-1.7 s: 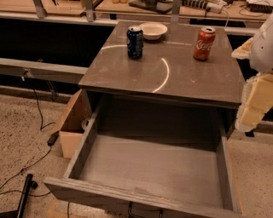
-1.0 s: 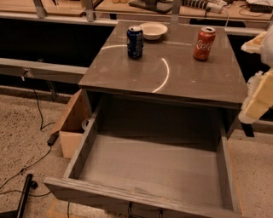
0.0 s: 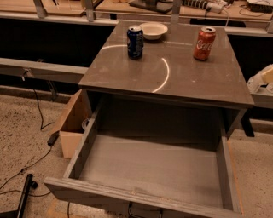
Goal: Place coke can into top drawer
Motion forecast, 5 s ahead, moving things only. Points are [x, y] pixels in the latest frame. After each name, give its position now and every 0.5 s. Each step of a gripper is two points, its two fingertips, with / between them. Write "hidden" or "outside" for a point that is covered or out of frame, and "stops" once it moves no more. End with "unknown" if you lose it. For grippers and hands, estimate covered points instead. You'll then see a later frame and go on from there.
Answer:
red Coca-Cola can: [204, 44] [204, 44] [204, 44] [204, 44] [204, 44] [204, 44] [203, 43] [204, 43] [208, 41] [212, 47] [215, 53]
white gripper with yellow fingers: [254, 82]/[255, 78] [242, 84]/[244, 81] [227, 77]/[230, 75] [213, 66]/[216, 64] [203, 57]/[206, 54] [192, 51]/[196, 48] [189, 45]/[197, 40] [191, 40]/[202, 33] [200, 39]/[208, 33] [205, 44]/[212, 38] [209, 50]/[216, 43]

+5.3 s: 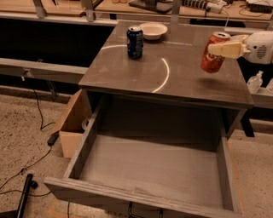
red Coca-Cola can: [215, 52] [216, 58] [204, 77] [184, 95] [179, 100] [160, 123] [148, 138] [150, 144] [152, 147] [150, 147] [145, 147]
white gripper with yellow fingers: [209, 49]/[216, 42] [210, 55]/[218, 46] [198, 75]/[208, 63] [178, 96]/[188, 80] [174, 100]/[184, 84] [154, 126]/[163, 108] [142, 143]/[149, 123] [143, 148]/[151, 128] [144, 151]/[153, 132] [141, 151]/[151, 132] [136, 150]/[147, 132]

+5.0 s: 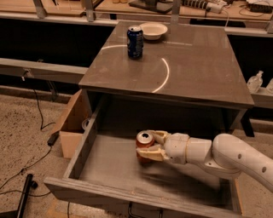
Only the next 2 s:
red Coca-Cola can: [145, 147] [145, 148] [148, 152] stops
white gripper with yellow fingers: [136, 150]/[147, 132] [136, 154]/[149, 123] [144, 158]/[167, 109] [170, 152]/[192, 109] [199, 136]/[211, 116]

